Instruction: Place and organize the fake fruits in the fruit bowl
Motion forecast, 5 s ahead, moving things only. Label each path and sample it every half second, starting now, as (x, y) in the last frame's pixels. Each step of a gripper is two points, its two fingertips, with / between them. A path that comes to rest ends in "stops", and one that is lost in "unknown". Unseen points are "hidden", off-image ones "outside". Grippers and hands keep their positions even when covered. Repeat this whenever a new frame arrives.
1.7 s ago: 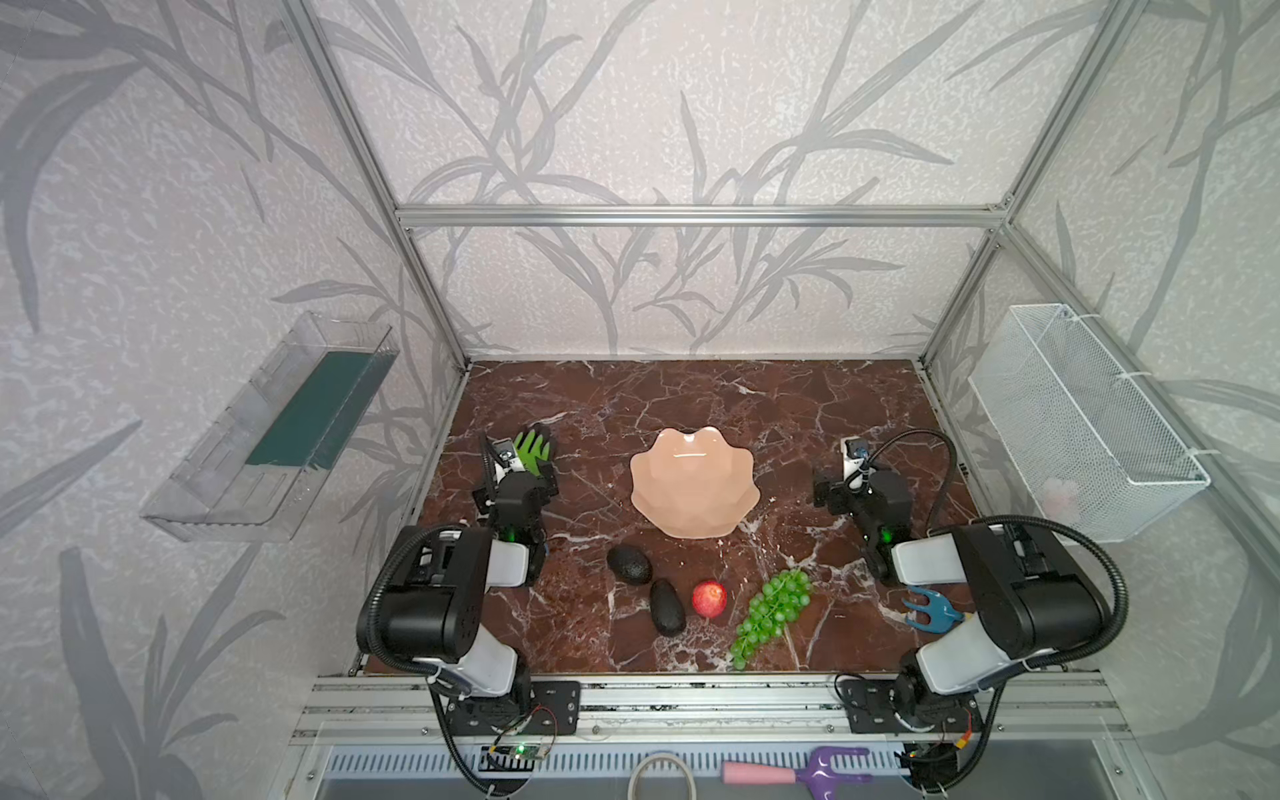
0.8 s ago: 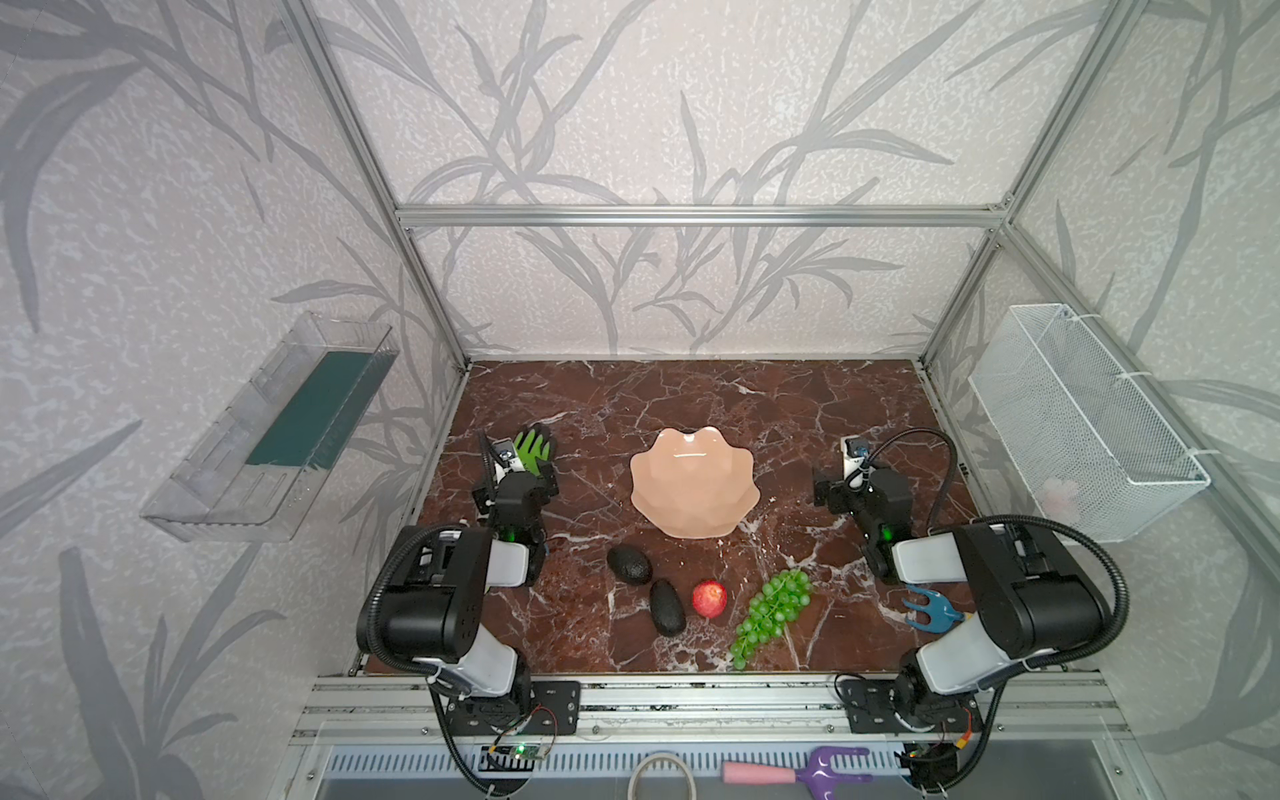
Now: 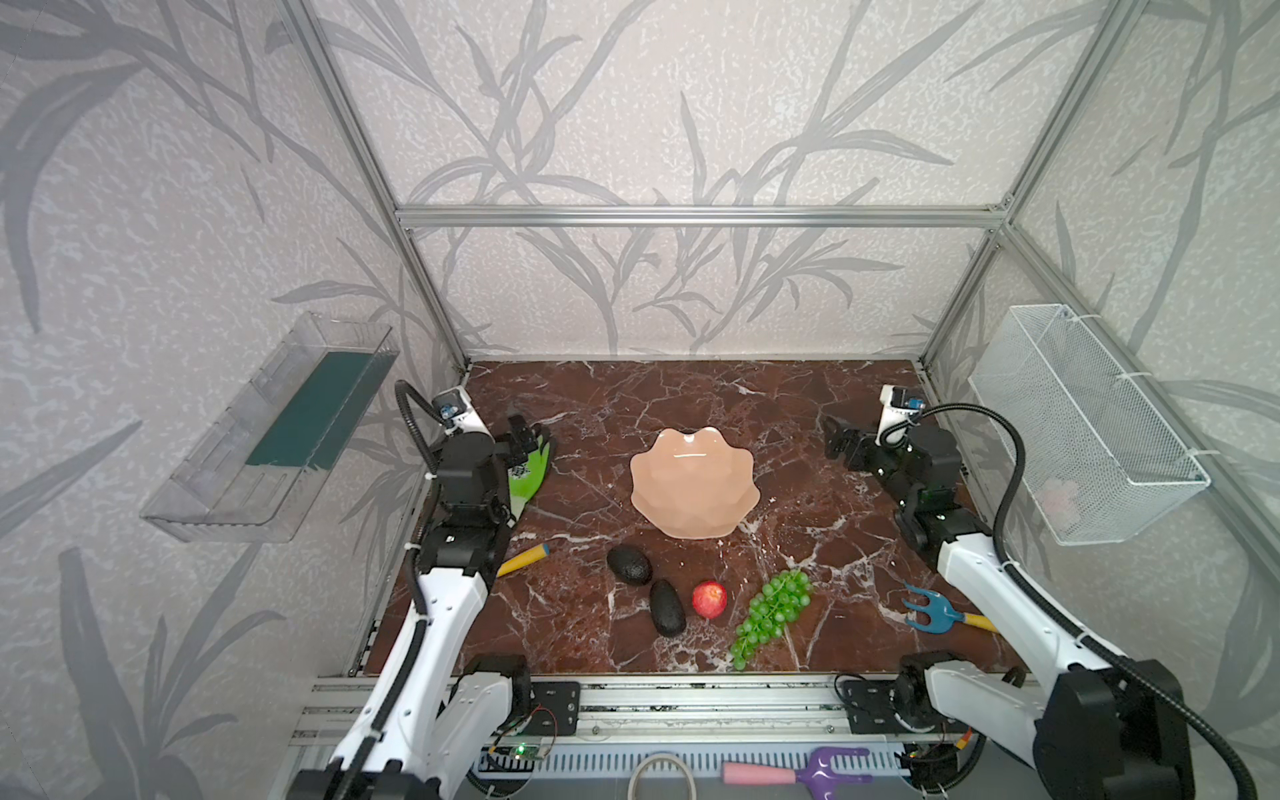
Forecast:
red apple: (708, 598) hidden hidden hidden (716, 562) (710, 502) (692, 484) hidden (682, 482) stops
robot's left gripper: (460, 426)/(514, 406) (472, 455)/(525, 436) (474, 457)/(527, 439) (477, 457)/(529, 439) (477, 458)/(529, 439) (477, 458)/(529, 440) (476, 459)/(528, 440) (476, 461)/(527, 441) (500, 485)/(542, 465) (578, 572)/(619, 559) (636, 613)/(683, 608)
robot's right gripper: (823, 418)/(868, 421) (731, 547)/(770, 531) (698, 605)/(736, 586) (695, 601)/(723, 590) (715, 577)/(739, 566) (700, 492)/(723, 482) (682, 485)/(702, 475) (676, 483)/(697, 473) (686, 473)/(727, 457) (735, 493)/(783, 479) (760, 503)/(808, 493)

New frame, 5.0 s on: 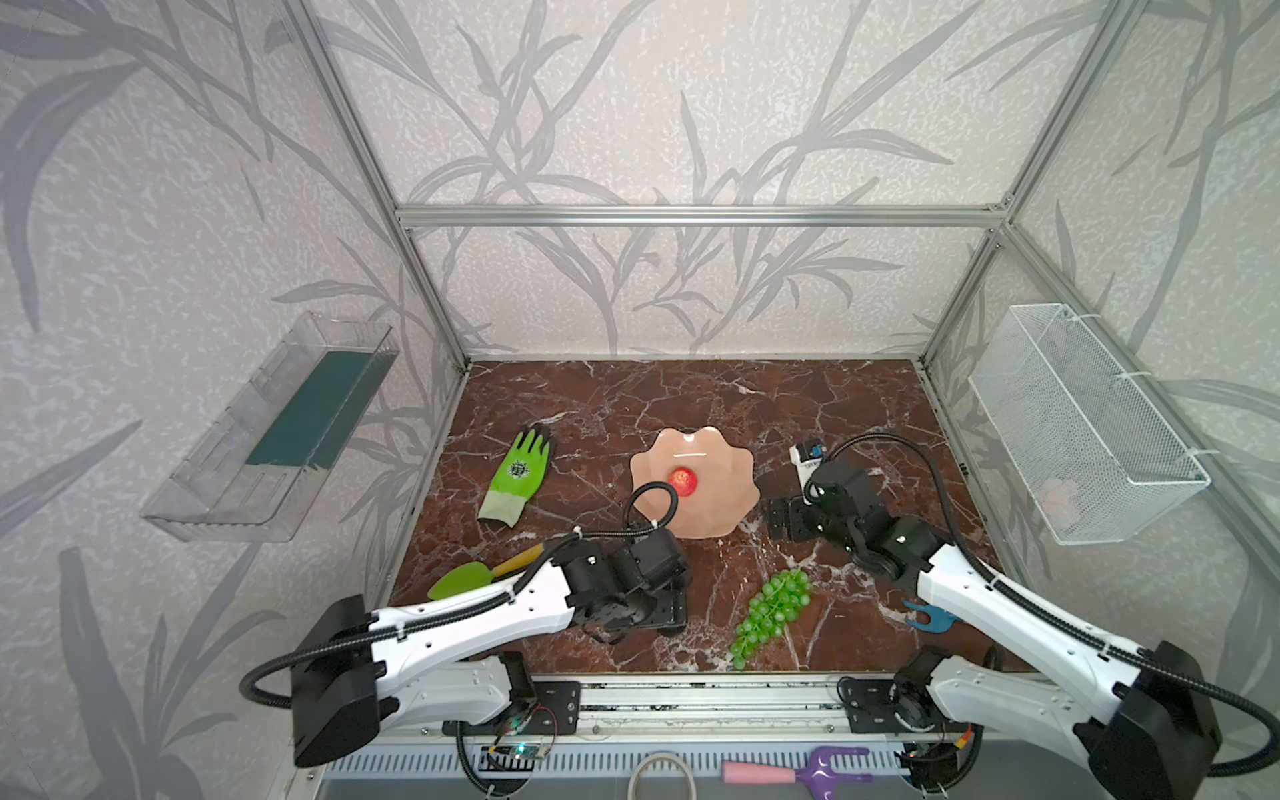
elongated dark avocado: (666, 606) hidden hidden hidden hidden (703, 504) stops
robot's left gripper: (636, 613)/(683, 608) (653, 620)/(695, 616) (657, 621)/(684, 620) (670, 561)/(697, 564) (699, 506)/(723, 513) (694, 508)/(715, 518) (695, 505)/(716, 515) (691, 499)/(720, 511) (659, 439)/(697, 449) (501, 452)/(559, 443) (462, 461)/(517, 439)
robot's right gripper: (760, 503)/(808, 493) (773, 508)/(822, 497) (773, 510)/(822, 500) (774, 508)/(823, 499) (777, 506)/(827, 498) (780, 511)/(828, 505) (780, 511)/(828, 505) (780, 511)/(828, 505) (760, 524)/(803, 510) (661, 566)/(692, 527) (615, 587)/(642, 550)

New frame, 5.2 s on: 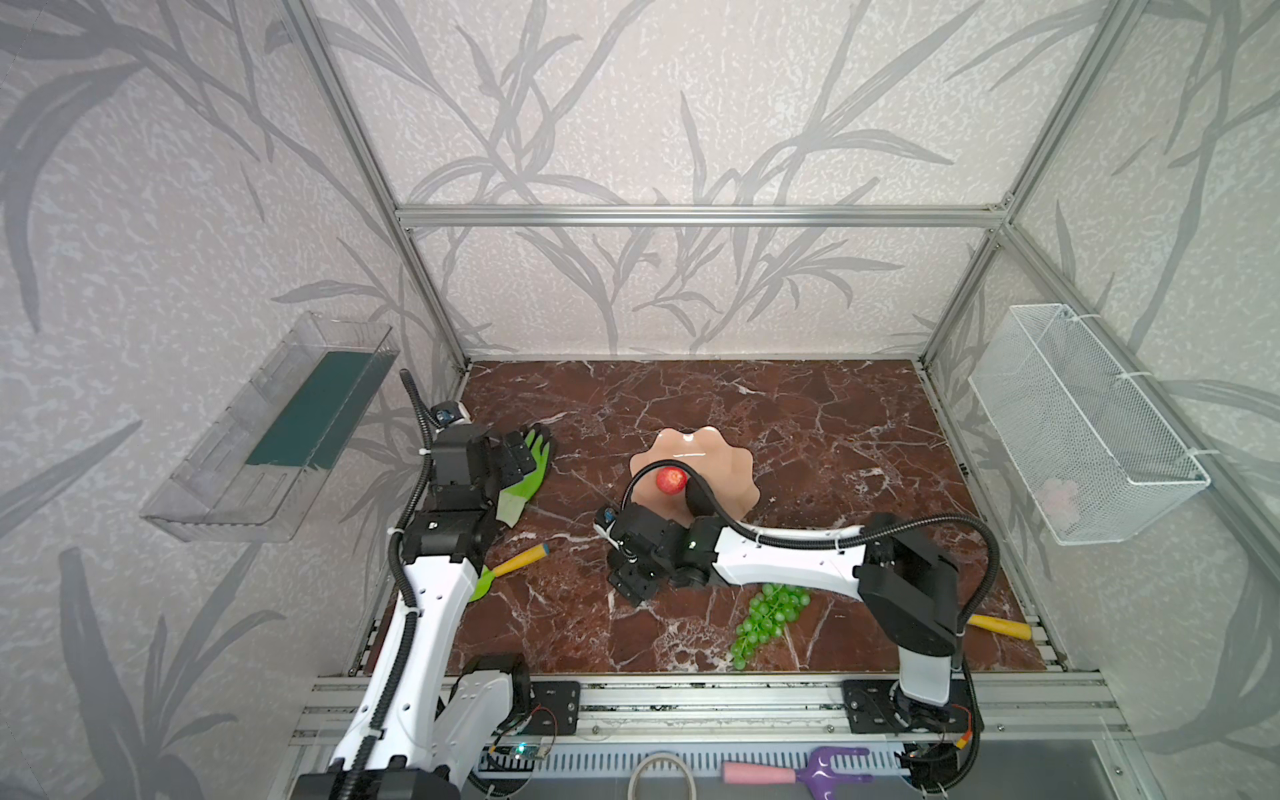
rounder dark avocado: (630, 564) (628, 564) (654, 502) (676, 502) stops
green grape bunch: (770, 612) (770, 612) (770, 612) (770, 612) (770, 612) (770, 612) (770, 612) (770, 612) (770, 612) (768, 614) (766, 584)
robot's right gripper: (613, 583)/(641, 548) (618, 578)/(637, 555) (647, 517)/(670, 495) (667, 509)/(686, 491) (661, 515)/(681, 494) (668, 500)/(700, 474) (745, 548)/(794, 538) (768, 567)/(820, 576) (758, 578)/(807, 590) (764, 582)/(791, 589) (765, 558)/(788, 561)

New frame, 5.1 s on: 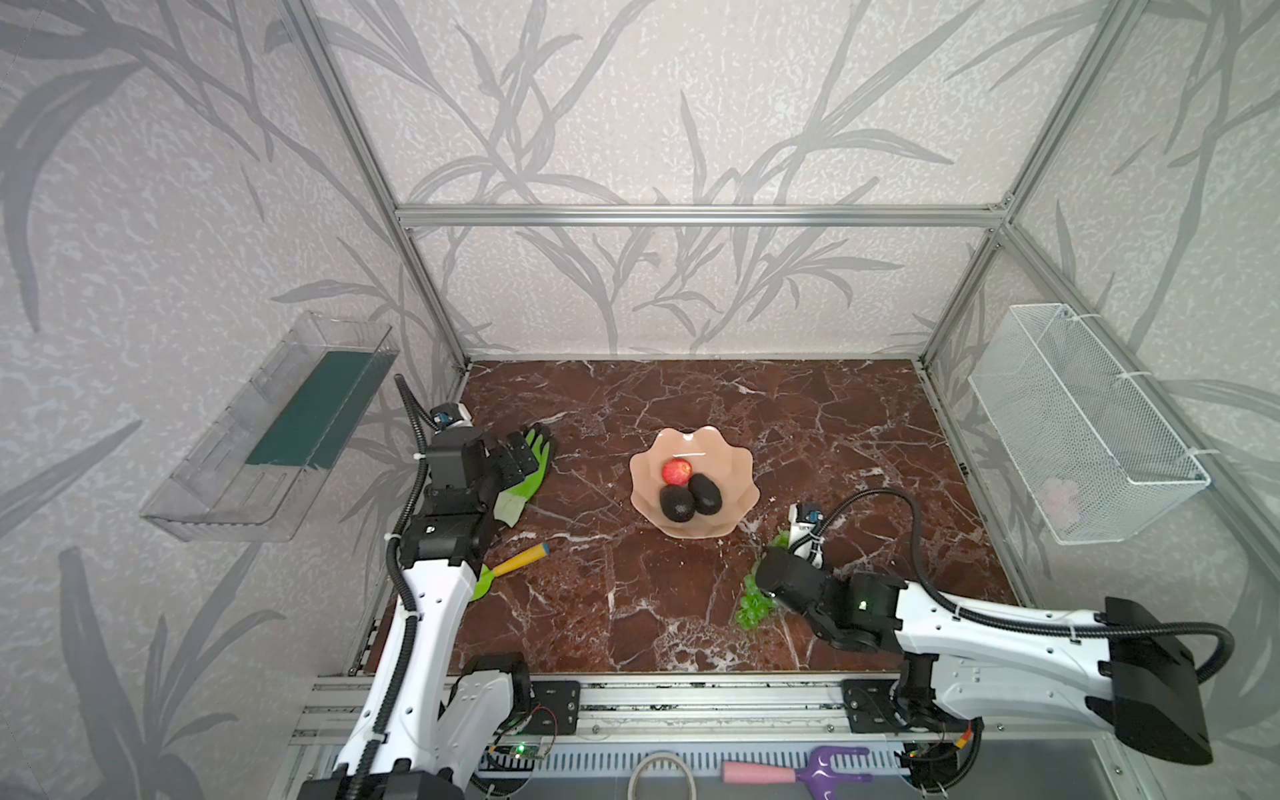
green grape bunch: (766, 580) (764, 508) (733, 491) (716, 490) (719, 498) stops
robot's left gripper: (468, 461)/(521, 437) (468, 461)/(521, 437) (468, 461)/(520, 437) (468, 461)/(520, 437) (468, 461)/(520, 437) (469, 460)/(521, 437) (477, 480)/(527, 459) (486, 489)/(537, 477) (497, 478)/(545, 468) stops
robot's right gripper: (763, 549)/(787, 552) (752, 480)/(775, 479) (714, 462)/(734, 462) (709, 461)/(729, 464) (707, 468)/(743, 473) (719, 450)/(764, 447) (827, 471)/(876, 470) (822, 481)/(870, 477) (819, 466)/(867, 461) stops

